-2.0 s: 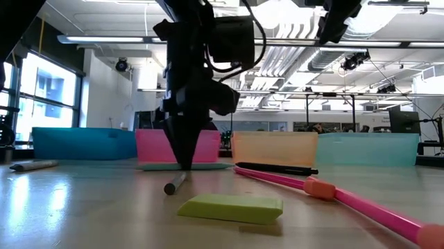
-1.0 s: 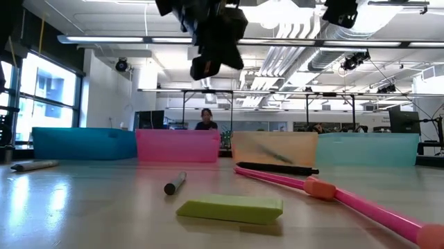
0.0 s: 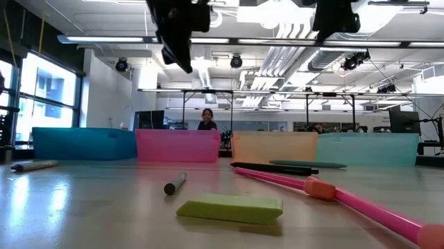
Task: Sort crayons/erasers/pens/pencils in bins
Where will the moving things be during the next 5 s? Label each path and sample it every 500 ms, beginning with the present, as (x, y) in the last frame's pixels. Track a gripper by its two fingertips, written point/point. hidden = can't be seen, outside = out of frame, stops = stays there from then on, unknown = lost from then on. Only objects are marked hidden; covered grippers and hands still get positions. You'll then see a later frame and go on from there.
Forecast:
teal pen: (308, 164) (308, 164) (308, 164) (308, 164) (308, 164) (308, 164) (308, 164) (308, 164) (319, 151) (329, 124) (338, 89)
robot's left gripper: (189, 71)/(189, 71) (163, 83)/(163, 83) (156, 83)/(156, 83) stops
robot's right gripper: (316, 33)/(320, 42) (333, 55)/(337, 61) (348, 91)/(351, 94) (321, 118)/(327, 121) (325, 154)/(333, 153) (323, 169)/(331, 166) (330, 171)/(334, 170) (338, 171)/(339, 171) (344, 161)/(345, 161) (339, 111)/(339, 112) (350, 95)/(351, 95)

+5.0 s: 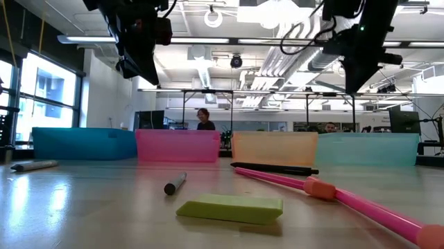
teal pen: (338, 89) (345, 120) hidden hidden hidden hidden hidden hidden hidden hidden hidden
dark crayon in gray wrapper: (37, 165) (37, 165) (37, 165) (37, 165) (37, 165) (37, 165) (37, 165) (37, 165) (47, 166) (72, 167) (99, 168)
dark crayon in gray wrapper: (30, 165) (30, 165) (30, 165) (30, 165) (30, 165) (30, 165) (30, 165) (30, 165) (28, 165) (22, 166) (17, 167)
robot's left gripper: (157, 83)/(157, 83) (157, 84)/(157, 84) (153, 85)/(153, 85) (129, 93)/(130, 93) (97, 95)/(106, 92) (56, 107)/(70, 106) (27, 132)/(44, 132) (23, 154)/(40, 155) (23, 161)/(40, 163) (16, 169)/(33, 171) (27, 170)/(28, 170)
robot's right gripper: (350, 95)/(351, 95) (359, 123)/(360, 123) (367, 140)/(367, 140) (363, 144)/(367, 142) (357, 135)/(363, 133) (348, 109)/(355, 110) (344, 105)/(349, 106) stops

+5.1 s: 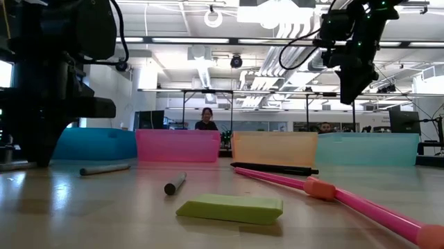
dark crayon in gray wrapper: (105, 169) (130, 170) (150, 171) (165, 172) (173, 173) (181, 173) stops
dark crayon in gray wrapper: (17, 167) (103, 115) (159, 79) (194, 55) (198, 47) (201, 40) (203, 38) (205, 37) (216, 52) (240, 90) (259, 114)
robot's left gripper: (29, 167)/(30, 167) (116, 115)/(117, 115) (190, 67)/(190, 67) (205, 46)/(205, 46) (209, 33)/(209, 33) (209, 33)/(209, 33) (210, 29)/(210, 28) (211, 27)/(211, 27) (208, 40)/(210, 33) (198, 62)/(203, 54) (188, 80)/(192, 72)
robot's right gripper: (343, 104)/(348, 105) (323, 73)/(324, 81) (287, 32)/(287, 43) (254, 21)/(256, 35) (220, 28)/(223, 42) (203, 34)/(206, 48) (203, 32)/(206, 45) (204, 34)/(204, 36) (205, 43)/(206, 43) (231, 92)/(231, 92) (268, 120)/(268, 120)

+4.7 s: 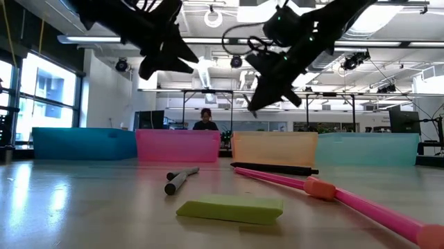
dark crayon in gray wrapper: (250, 106) (264, 119) (279, 133) (279, 149) (271, 160) (264, 162) stops
black pen: (275, 169) (275, 169) (275, 169) (275, 169) (275, 169) (275, 169) (275, 169) (275, 169) (275, 169) (275, 169) (278, 158)
robot's left gripper: (193, 71)/(198, 63) (188, 79)/(193, 72) (187, 80)/(192, 73) (186, 81)/(191, 75) (173, 95)/(178, 90) (153, 112)/(158, 108) (151, 113)/(155, 111) (154, 112)/(158, 109) stops
robot's right gripper: (249, 110)/(250, 110) (272, 120)/(272, 120) (279, 127)/(279, 127) (282, 143)/(285, 143) (271, 122)/(278, 123) (258, 97)/(266, 101) (266, 91)/(276, 96) (278, 123)/(289, 127) (282, 155)/(293, 156) (289, 174)/(300, 174) (303, 175)/(305, 175)

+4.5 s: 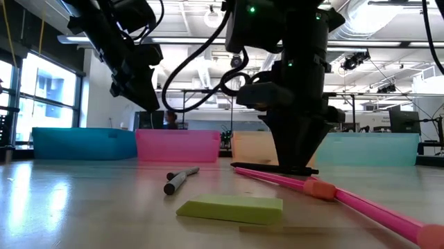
black pen: (275, 169) (278, 158) (281, 148) (286, 129) (300, 81) (327, 63) (346, 85) (339, 119) hidden hidden hidden
robot's left gripper: (154, 112)/(158, 109) (154, 112)/(158, 109) (153, 112)/(156, 110) (153, 112)/(157, 109) (153, 112)/(157, 109) (152, 113)/(158, 109) (152, 113)/(158, 109) (151, 113)/(159, 108) (155, 111)/(163, 106) (164, 103)/(172, 95) (163, 100)/(171, 91)
robot's right gripper: (289, 174)/(300, 174) (303, 175)/(305, 175) (307, 167)/(309, 167) (299, 133)/(300, 133) (315, 86)/(317, 85) (342, 64)/(343, 64) (363, 91)/(364, 90) (349, 128)/(350, 128) (353, 142)/(354, 142) (353, 150)/(354, 150) (352, 155)/(357, 154)

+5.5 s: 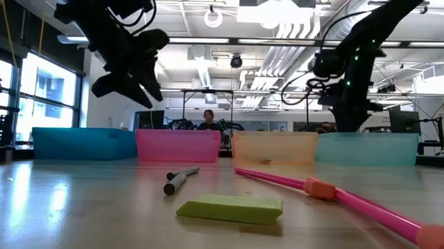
robot's left gripper: (152, 107)/(161, 101) (139, 111)/(145, 109) (142, 103)/(146, 102) (143, 104)/(147, 102) (143, 104)/(147, 102) (141, 103)/(147, 99) (137, 97)/(144, 92) (136, 96)/(143, 90) (137, 95)/(144, 90) (138, 95)/(145, 90) (131, 95)/(137, 87)
robot's right gripper: (341, 139)/(348, 139) (325, 104)/(333, 105) (320, 86)/(327, 89) (355, 89)/(360, 92) (403, 95)/(403, 99) outside outside outside outside outside outside

